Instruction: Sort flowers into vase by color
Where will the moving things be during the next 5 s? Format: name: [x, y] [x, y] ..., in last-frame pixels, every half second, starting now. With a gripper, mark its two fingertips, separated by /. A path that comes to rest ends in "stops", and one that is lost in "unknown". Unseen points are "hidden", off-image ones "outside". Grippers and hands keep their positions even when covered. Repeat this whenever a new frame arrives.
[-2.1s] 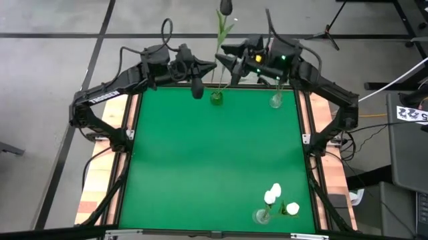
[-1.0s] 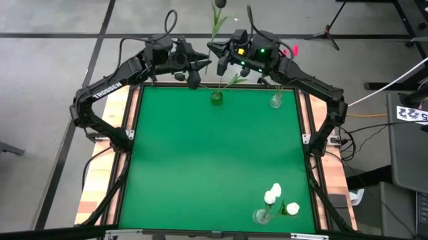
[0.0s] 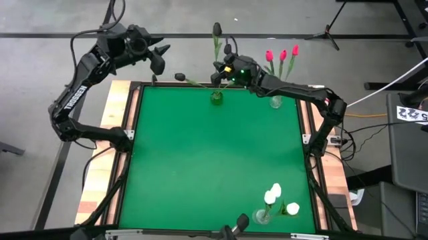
black tulip: [217, 55] [218, 62] [216, 66] [216, 68] [217, 72] [216, 75] [214, 75] stops
black tulip: [195, 84] [195, 84] [196, 84] [197, 84] [197, 83] [198, 85] [200, 89] [201, 93] [203, 98] stops
robot's right gripper: [215, 62]/[215, 62] [216, 68]/[216, 68] [215, 70]/[215, 70] [216, 72]/[216, 72] [217, 79]/[217, 79] [216, 83]/[216, 83] [216, 84]/[216, 84] [215, 87]/[215, 87] [213, 87]/[214, 86] [211, 87]/[216, 83] [209, 77]/[214, 72]

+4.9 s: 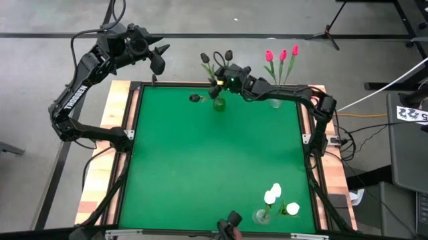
robot's left gripper: [163, 38]/[169, 46] [166, 40]/[171, 48] [168, 46]/[170, 54] [162, 56]/[162, 66] [160, 66]/[160, 75] [159, 81]/[158, 89] [158, 91]/[157, 98] [157, 102]/[155, 109] [150, 104]/[149, 109] [151, 116]/[149, 122] [157, 121]/[154, 128]
robot's right gripper: [209, 79]/[214, 74] [216, 64]/[221, 58] [230, 62]/[233, 55] [257, 75]/[258, 66] [275, 86]/[275, 76] [285, 94]/[284, 86] [287, 100]/[287, 93] [280, 110]/[279, 103] [277, 121]/[275, 114] [275, 133]/[274, 125] [274, 140]/[272, 131]

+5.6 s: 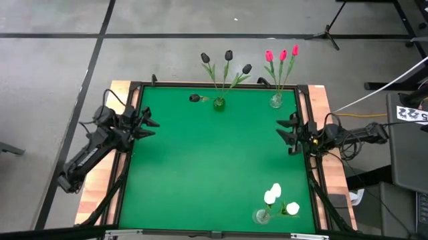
robot's left gripper: [159, 127]/[155, 133] [162, 126]/[158, 133] [165, 124]/[162, 130] stops
robot's right gripper: [276, 130]/[276, 122] [274, 136]/[274, 128] [269, 140]/[269, 132] stops

